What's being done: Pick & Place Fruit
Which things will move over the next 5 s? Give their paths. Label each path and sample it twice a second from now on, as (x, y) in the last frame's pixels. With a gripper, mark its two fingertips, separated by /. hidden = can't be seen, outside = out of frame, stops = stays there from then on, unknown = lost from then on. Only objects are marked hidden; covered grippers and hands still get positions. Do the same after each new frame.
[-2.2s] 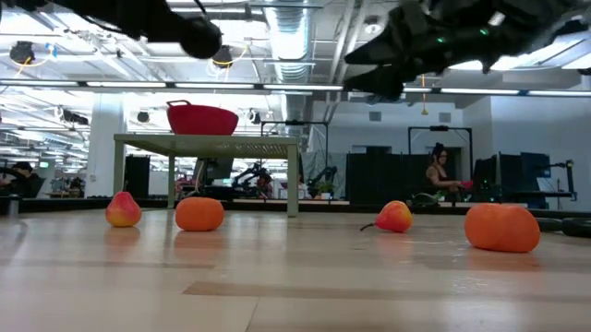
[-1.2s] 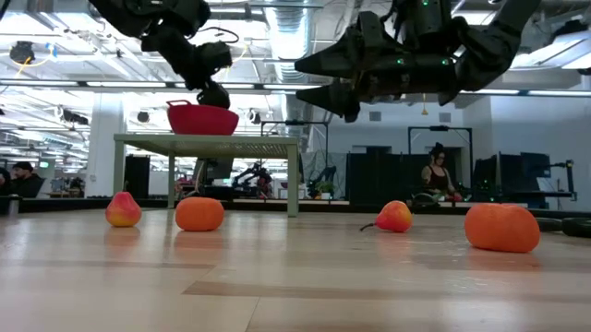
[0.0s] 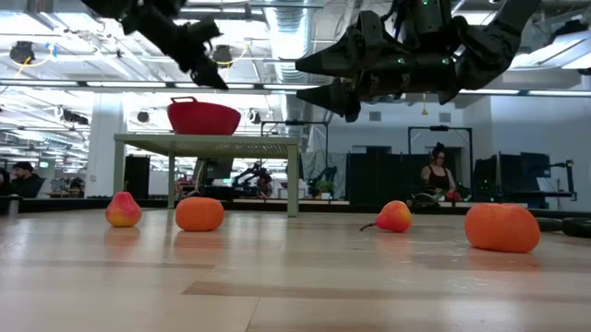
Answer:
red-yellow pear with stem: (393, 217) (393, 217) (393, 217) (397, 217) (408, 217) (418, 217) (424, 217) (455, 217) hidden (533, 221) (543, 222)
robot's left gripper: (218, 77)/(227, 87) (217, 31)/(222, 22) (218, 90)/(214, 73) (222, 105)/(221, 87) stops
robot's right gripper: (294, 68)/(296, 96) (320, 101)/(316, 128) (372, 143)/(348, 163) (368, 224)/(356, 229) (380, 226)/(377, 227) (395, 222)/(385, 224) (402, 229)/(392, 230) (403, 221)/(403, 221) (465, 197)/(441, 204) (503, 208)/(483, 210) (511, 235)/(503, 234)

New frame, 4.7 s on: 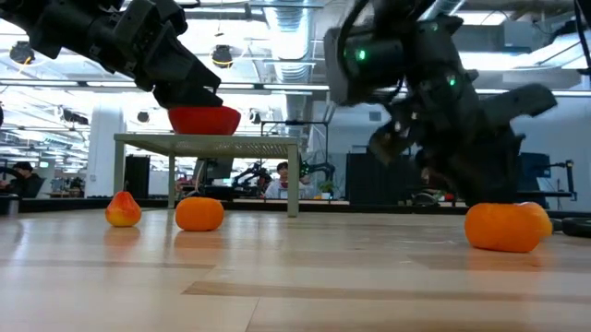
red-yellow pear with stem: (533, 221) (549, 222) (543, 220) (535, 219) (529, 219) (528, 219) hidden (271, 72) (233, 75) hidden hidden
robot's left gripper: (222, 103)/(220, 84) (222, 103)/(220, 84) (222, 103)/(220, 84) (222, 103)/(220, 85) (222, 103)/(220, 85) (222, 103)/(220, 85) (222, 103)/(220, 85) (216, 65)/(212, 40) (197, 20)/outside stops
robot's right gripper: (508, 223)/(495, 223) (496, 218)/(491, 218) (515, 203)/(504, 204) (510, 226)/(495, 227) (520, 231)/(499, 230) (515, 236)/(513, 236) (380, 155)/(380, 155) (265, 44)/(265, 44) (223, 90)/(223, 90) (215, 102)/(216, 103) (214, 104)/(217, 108)

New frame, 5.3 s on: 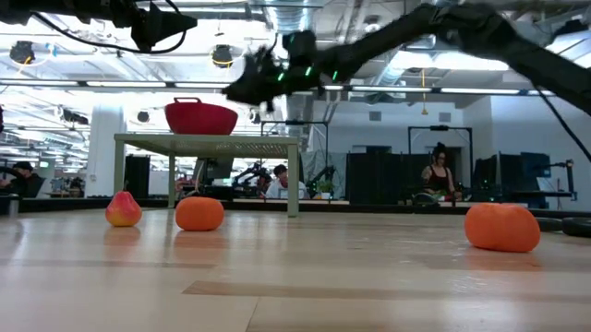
orange tangerine: (199, 214) (199, 214) (199, 214) (199, 214) (199, 214) (198, 214) (218, 137) (228, 58) (223, 78) hidden hidden
robot's left gripper: (197, 21)/outside (196, 26)/(184, 1) (187, 96)/(161, 73) (211, 170)/(179, 158) (216, 214)/(187, 212) (217, 217)/(196, 216) (230, 171)/(216, 163) (245, 43)/(247, 34) (221, 82)/(230, 80) (216, 109)/(228, 109) (220, 57)/(231, 49)
robot's right gripper: (222, 90)/(226, 96) (287, 68)/(286, 71) (332, 126)/(332, 126) (340, 138)/(340, 139) (335, 121)/(335, 122) (334, 123)/(334, 123) (334, 123)/(334, 124) (333, 122)/(333, 123) (327, 114)/(328, 114) (327, 113)/(327, 113) (324, 108)/(324, 108)

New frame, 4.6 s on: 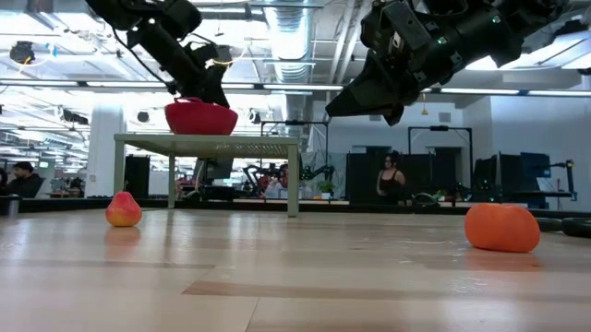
orange tangerine: (501, 228) (501, 228) (501, 228) (495, 227) (423, 167) (300, 79) (227, 83) (230, 101) (231, 108) stops
robot's left gripper: (216, 107)/(228, 106) (222, 46)/(230, 36) (221, 70)/(224, 55) (223, 73)/(226, 58) (221, 64)/(224, 48) (186, 25)/(188, 4) (189, 40)/(191, 21) stops
robot's right gripper: (327, 113)/(327, 113) (333, 115)/(333, 116) (573, 164)/(488, 180) (525, 251)/(467, 242) (468, 200)/(446, 203) (260, 46)/(265, 53) (215, 88)/(224, 91) (217, 98)/(229, 104) (220, 89)/(233, 94) (298, 60)/(295, 66) (455, 113)/(438, 130)

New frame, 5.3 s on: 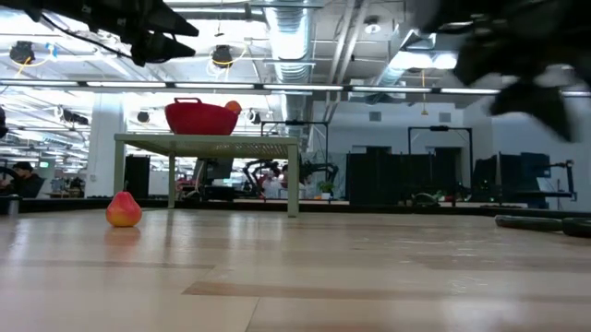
red apple: hidden hidden hidden hidden hidden hidden hidden hidden (318, 95) (313, 135) (308, 176)
robot's left gripper: (195, 52)/(198, 34) (203, 70)/(207, 55) (203, 69)/(207, 55) (203, 69)/(207, 54) (203, 69)/(207, 54) (203, 69)/(207, 54) (214, 56)/(211, 37) (252, 42)/(239, 23) (290, 29)/(276, 33) (303, 34)/(294, 51) (284, 94)/(280, 92)
robot's right gripper: outside/(581, 140) outside outside outside outside outside (409, 125)/(398, 140) (306, 93)/(305, 103) (311, 85)/(303, 102) (305, 87)/(294, 110) (302, 162)/(300, 173)

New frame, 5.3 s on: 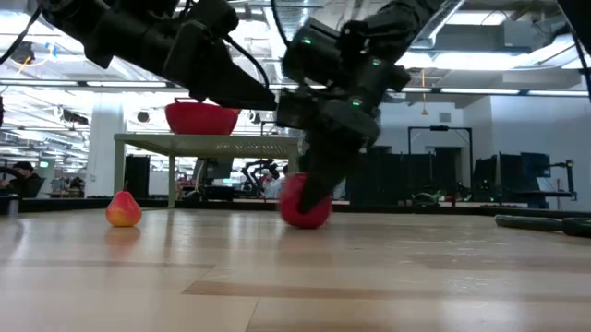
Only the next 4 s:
red apple: (306, 200) (271, 200) (271, 200) (271, 200) (271, 200) (271, 200) (274, 182) (221, 52) (204, 69)
robot's left gripper: (276, 108)/(274, 102) (262, 96)/(258, 89) (228, 100)/(219, 84) (258, 145)/(246, 133) (294, 180)/(287, 170) (288, 202)/(285, 198) (289, 188)/(288, 181) (240, 29)/(245, 10) (202, 66)/(216, 61)
robot's right gripper: (302, 216)/(298, 219) (273, 217)/(268, 223) (291, 193)/(284, 195) (323, 161)/(328, 174) (323, 163)/(330, 178) (323, 163)/(330, 178) (324, 163)/(331, 178) (317, 154)/(324, 171) (304, 139)/(313, 160)

